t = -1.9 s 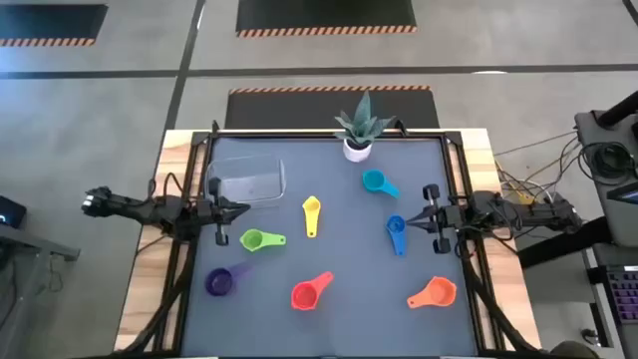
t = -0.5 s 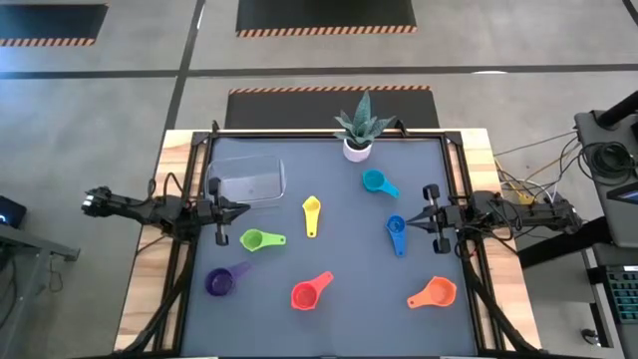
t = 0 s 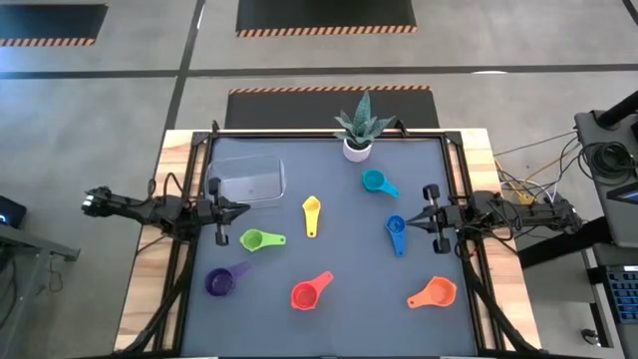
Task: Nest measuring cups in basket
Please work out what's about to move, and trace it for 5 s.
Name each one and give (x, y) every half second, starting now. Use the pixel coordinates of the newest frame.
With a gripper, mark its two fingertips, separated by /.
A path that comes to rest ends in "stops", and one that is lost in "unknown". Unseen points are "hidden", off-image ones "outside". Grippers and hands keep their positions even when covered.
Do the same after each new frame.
robot's left gripper: (250, 207)/(250, 207) (250, 207)/(250, 207) (238, 195)/(238, 195) (227, 196)/(227, 196) (254, 197)/(254, 197) (299, 224)/(299, 224) (309, 262)/(309, 262) (312, 279)/(312, 279) (293, 289)/(293, 289) (291, 282)/(291, 282) (303, 271)/(303, 271)
robot's right gripper: (404, 225)/(404, 225) (405, 223)/(405, 223) (406, 220)/(406, 220) (412, 205)/(412, 205) (415, 197)/(415, 197) (409, 198)/(409, 198) (409, 198)/(409, 198) (408, 198)/(408, 198) (402, 209)/(402, 209) (394, 251)/(394, 251) (397, 265)/(397, 265)

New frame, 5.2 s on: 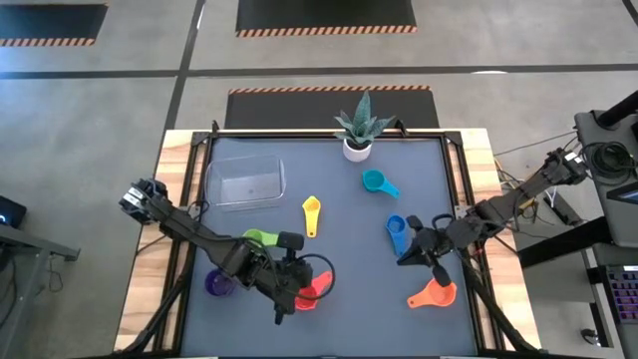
robot's left gripper: (312, 273)/(312, 273) (332, 272)/(332, 272) (351, 272)/(351, 272) (379, 271)/(379, 271) (401, 282)/(401, 283) (403, 276)/(405, 292) (416, 286)/(416, 304) (415, 286)/(416, 301) (414, 290)/(415, 304) stops
robot's right gripper: (399, 265)/(399, 265) (400, 262)/(400, 262) (406, 255)/(406, 255) (412, 249)/(412, 249) (420, 244)/(420, 244) (433, 235)/(433, 235) stops

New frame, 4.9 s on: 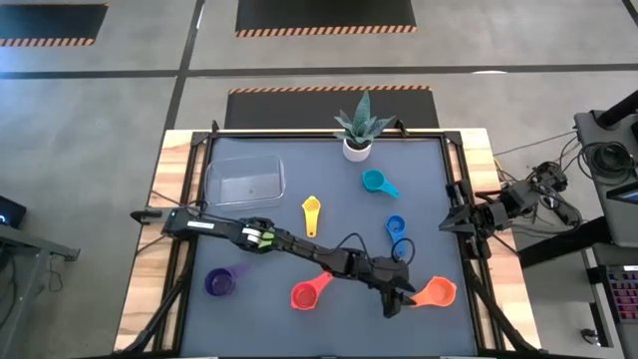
orange measuring cup: (435, 292) (435, 292) (436, 293) (437, 295) (446, 287) (436, 279) (423, 272) (383, 264) (337, 257) (290, 249) (256, 269)
robot's left gripper: (415, 292)/(416, 303) (416, 296)/(416, 303) (416, 301)/(416, 301) (417, 302)/(417, 302) (423, 298)/(423, 298) (415, 292)/(415, 292) (401, 286)/(401, 286) (371, 266)/(371, 266) (319, 256)/(319, 256) (268, 268)/(268, 268) (229, 291)/(229, 291)
robot's right gripper: (431, 233)/(431, 233) (431, 233)/(431, 233) (430, 232)/(430, 232) (430, 232)/(430, 232) (446, 236)/(446, 236) (458, 235)/(458, 235) (458, 236)/(458, 236) (457, 236)/(457, 235) (453, 231)/(453, 231) (450, 227)/(450, 227) (449, 226)/(449, 226)

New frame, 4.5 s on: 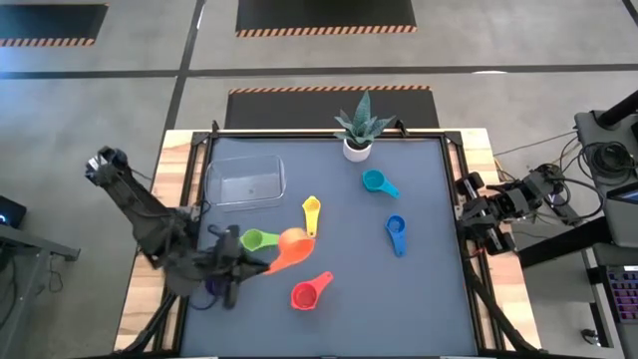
orange measuring cup: (290, 249) (256, 269) (221, 289) (213, 279) (211, 282) (211, 288) (210, 287) (212, 288) stops
robot's left gripper: (268, 268)/(268, 268) (229, 291)/(229, 291) (204, 299)/(204, 299) (195, 287)/(195, 287) (192, 291)/(192, 291) (194, 299)/(194, 299) (193, 299)/(193, 300) (194, 291)/(196, 294) (223, 292)/(224, 294) (202, 304)/(203, 305) (195, 301)/(197, 303)
robot's right gripper: (450, 227)/(450, 227) (449, 226)/(449, 226) (449, 226)/(449, 226) (450, 225)/(450, 225) (450, 225)/(450, 225) (450, 225)/(450, 225) (450, 225)/(450, 225) (450, 225)/(450, 225) (444, 221)/(444, 221) (438, 220)/(438, 220) (438, 220)/(438, 220)

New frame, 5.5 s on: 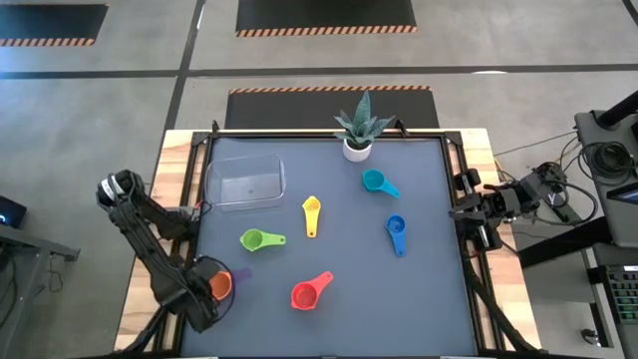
orange measuring cup: (216, 291) (222, 287) (228, 282) (234, 277) stops
purple measuring cup: (226, 283) (228, 279) (230, 274) (231, 269) (230, 267) (230, 267) (230, 267) (230, 267) (230, 267) (232, 268) (236, 270)
robot's left gripper: (193, 285)/(194, 287) (193, 293)/(195, 295) (208, 303)/(210, 305) (234, 294)/(235, 296) (249, 260)/(250, 262) (237, 238)/(238, 240) (233, 237)/(234, 239) (232, 242)/(232, 244) (230, 244)/(230, 247) (217, 241)/(218, 243) (231, 249)/(231, 251)
robot's right gripper: (439, 220)/(439, 220) (438, 220)/(438, 220) (439, 220)/(439, 220) (436, 220)/(436, 220) (393, 225)/(393, 225) (337, 234)/(337, 234) (283, 244)/(283, 244) (259, 265)/(259, 265) (247, 282)/(247, 282) (248, 282)/(248, 282) (254, 282)/(254, 282)

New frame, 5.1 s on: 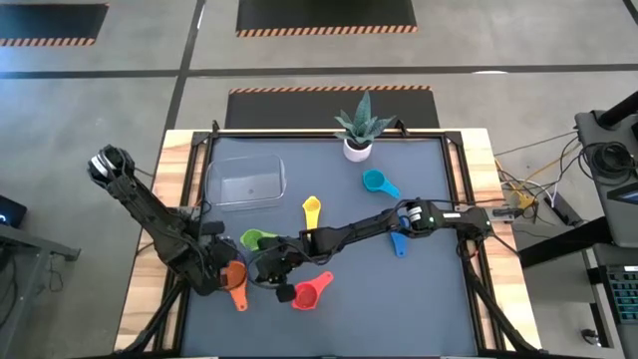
purple measuring cup: (237, 270) (241, 272) (256, 264) (258, 254) (257, 255) (258, 261) (258, 263) (258, 264) (261, 273) (270, 280) (273, 272)
robot's left gripper: (236, 252)/(236, 254) (235, 252)/(235, 254) (223, 295)/(224, 298) (218, 311)/(219, 314) (227, 309)/(228, 311) (236, 307)/(237, 310) (219, 314)/(221, 317) (220, 306)/(221, 309) (233, 301)/(235, 303) (237, 294)/(239, 296) (242, 298)/(243, 301)
robot's right gripper: (256, 283)/(256, 283) (258, 291)/(258, 291) (256, 262)/(256, 262) (246, 245)/(246, 245) (248, 248)/(248, 248) (254, 257)/(254, 257) (253, 254)/(253, 254) (253, 253)/(253, 253) (259, 270)/(259, 270) (261, 291)/(261, 291) (261, 278)/(261, 278)

